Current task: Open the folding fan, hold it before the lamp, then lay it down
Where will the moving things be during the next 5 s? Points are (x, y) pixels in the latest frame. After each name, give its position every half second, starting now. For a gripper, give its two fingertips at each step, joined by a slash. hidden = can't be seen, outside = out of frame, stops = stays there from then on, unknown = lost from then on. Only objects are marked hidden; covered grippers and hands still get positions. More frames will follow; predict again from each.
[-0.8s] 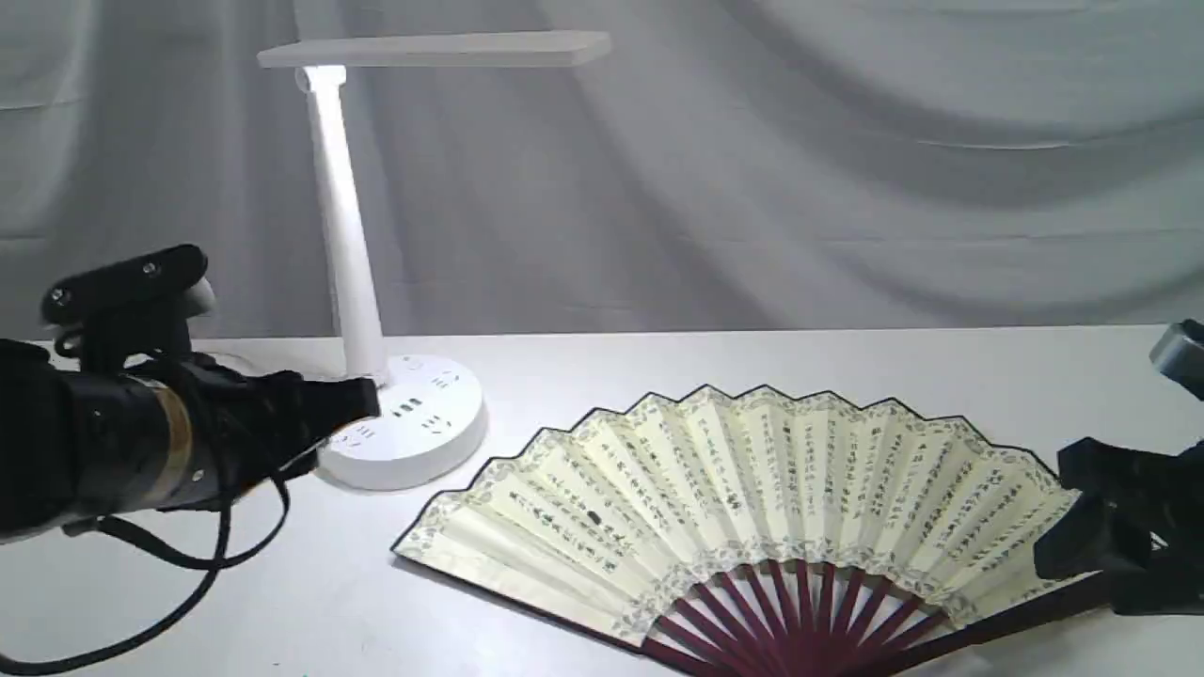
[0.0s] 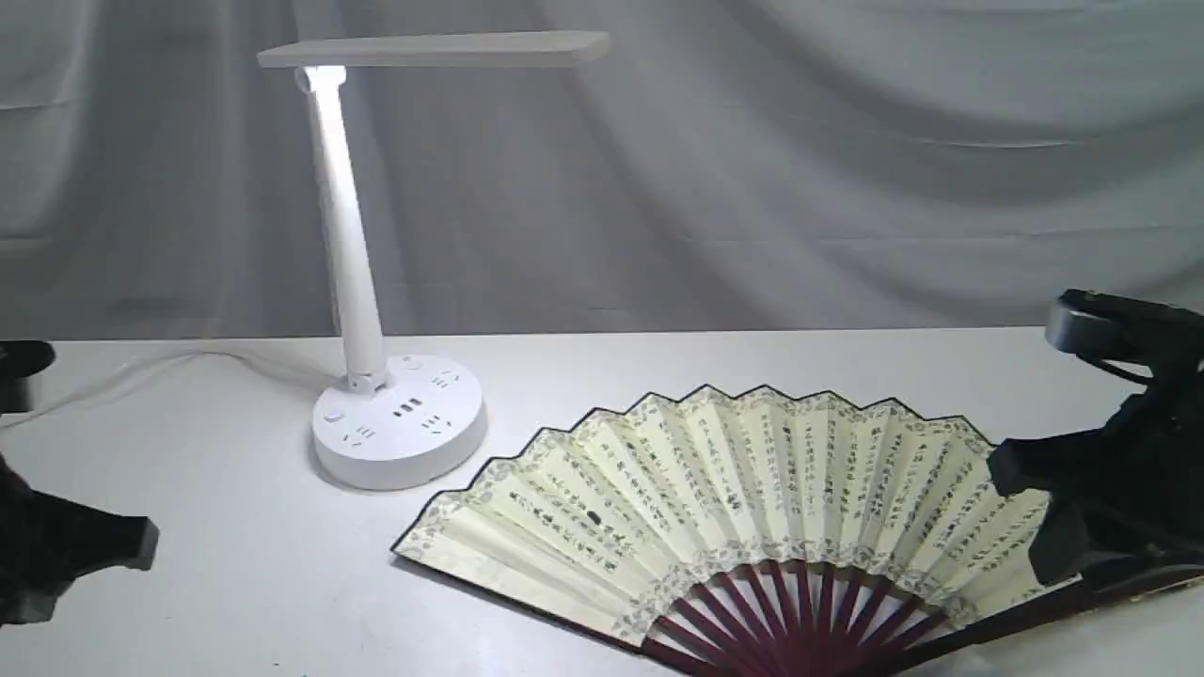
robot's left gripper: (36, 605)/(39, 605) outside outside outside outside outside outside outside outside outside outside
robot's right gripper: (1039, 571)/(1085, 577) (1186, 591)/(1186, 591) outside outside outside outside outside outside outside outside outside

